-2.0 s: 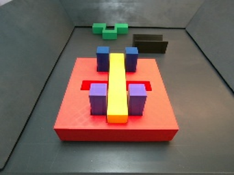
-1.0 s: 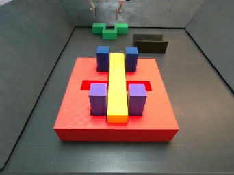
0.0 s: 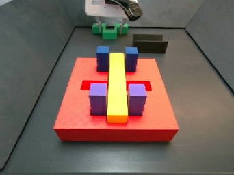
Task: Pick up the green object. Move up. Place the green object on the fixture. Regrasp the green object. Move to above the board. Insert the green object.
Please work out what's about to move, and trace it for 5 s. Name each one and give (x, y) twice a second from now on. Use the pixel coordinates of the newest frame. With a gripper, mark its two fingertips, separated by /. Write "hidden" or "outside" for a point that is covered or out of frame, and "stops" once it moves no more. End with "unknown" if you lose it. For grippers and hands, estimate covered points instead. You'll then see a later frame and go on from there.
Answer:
green bridge-shaped block: (110, 31) (110, 31) (111, 31) (110, 30) (111, 28) (110, 23) (113, 22) (120, 23) (128, 20) (136, 20) (143, 18)
gripper: (120, 33)/(101, 31) (114, 36)/(106, 35) (114, 36)/(106, 36) (114, 35)/(106, 34) (114, 35)/(106, 35) (114, 25)/(105, 24) (116, 27)/(107, 26) (125, 27)/(116, 27) (134, 22)/(124, 21) (145, 21)/(134, 21) (150, 18)/(140, 18)

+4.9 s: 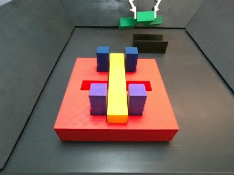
green bridge-shaped block: (142, 20) (150, 11) (156, 19) (161, 27) (155, 31) (152, 34) (151, 37) stops
gripper: (149, 18)/(139, 19) (157, 6)/(146, 7) (169, 15)/(158, 16) (171, 23)/(160, 24) (164, 28)/(154, 28) (160, 32)/(150, 32) (165, 36)/(141, 35) (171, 17)/(146, 19) (184, 9)/(156, 13) (199, 10)/(169, 16) (206, 9)/(176, 15)

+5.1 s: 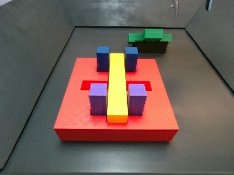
gripper: (207, 8)/(177, 15) (201, 3)/(172, 8) (185, 4)/(158, 6) (183, 13)/(157, 16) (175, 18)/(151, 22) (163, 26)/(139, 28) (169, 22)/(144, 26) (171, 21)/(145, 25) (175, 26)/(149, 28) (173, 25)/(147, 24) (176, 25)/(149, 25)

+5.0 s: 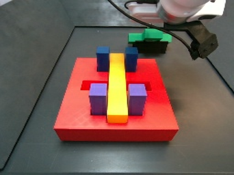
green bridge-shaped block: (151, 37) (151, 37) (151, 37) (151, 37) (150, 37) (148, 36) (147, 36) (149, 36) (151, 28) (156, 1) hidden
gripper: (176, 25)/(149, 25) (173, 28)/(148, 29) (169, 30)/(145, 31) (164, 33)/(140, 34) (161, 36)/(139, 37) (154, 38)/(144, 38) (154, 37)/(144, 37) (156, 37)/(146, 37) (159, 29)/(149, 29) outside outside

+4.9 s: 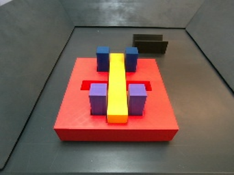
green bridge-shaped block: hidden hidden hidden hidden (135, 8) (147, 24) (145, 33) (135, 43) (125, 53) (122, 55) (121, 56)
gripper: outside outside outside outside outside (160, 14)/(139, 13) (158, 24)/(137, 24) (145, 35)/(125, 35) (135, 44)/(116, 43) (133, 47)/(114, 46) (132, 48)/(112, 47)

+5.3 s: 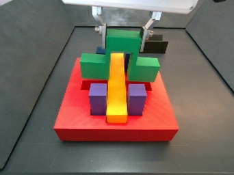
green bridge-shaped block: (121, 56) (121, 59) (121, 62) (121, 63) (121, 65) (119, 65) (117, 65) (117, 67) (119, 67) (118, 67) (117, 68)
gripper: (132, 48)/(112, 47) (130, 50)/(111, 49) (132, 54)/(114, 54) (131, 58)/(113, 57) (131, 58)/(113, 57) (130, 59)/(112, 58) (125, 60)/(107, 59) (126, 61)/(108, 60) (128, 59)/(110, 59) (129, 59)/(110, 59) (126, 61)/(108, 60)

